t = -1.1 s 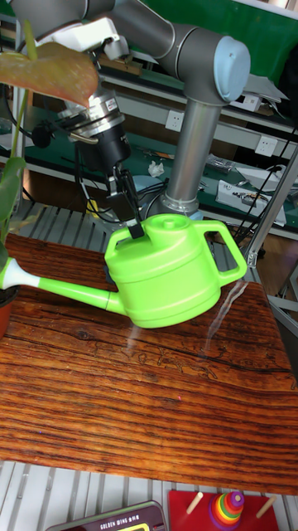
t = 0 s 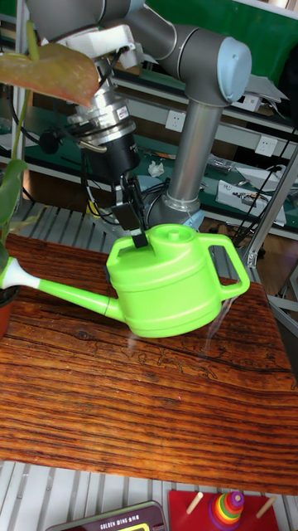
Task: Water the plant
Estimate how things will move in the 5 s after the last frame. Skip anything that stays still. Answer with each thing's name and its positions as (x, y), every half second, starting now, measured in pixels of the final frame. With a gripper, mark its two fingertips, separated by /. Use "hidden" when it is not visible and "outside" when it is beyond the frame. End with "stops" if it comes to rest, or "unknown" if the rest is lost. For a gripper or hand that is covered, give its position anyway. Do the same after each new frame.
green watering can: (157, 283) (157, 290) (153, 297) (149, 304) (144, 311) (149, 319) (147, 326) (142, 330) (136, 335) (134, 337) (134, 337)
black two-finger gripper: (142, 246)/(145, 241) (143, 253)/(146, 248) (139, 261)/(143, 255) (136, 268)/(140, 262) (132, 276)/(137, 269) (138, 284)/(143, 277) (138, 290)/(142, 283) (133, 295)/(139, 288) (129, 300)/(135, 292) (128, 302)/(134, 295) (129, 303)/(134, 296)

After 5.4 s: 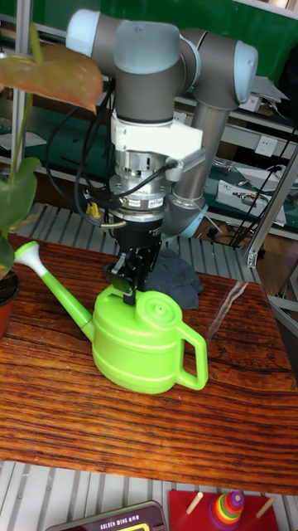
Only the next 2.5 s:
green watering can: (134, 338) (130, 338) (126, 338) stops
black two-finger gripper: (129, 304)/(135, 297) (126, 306)/(132, 298) (123, 307)/(130, 300) (125, 309)/(136, 299) (128, 311)/(143, 299) (129, 312)/(148, 298)

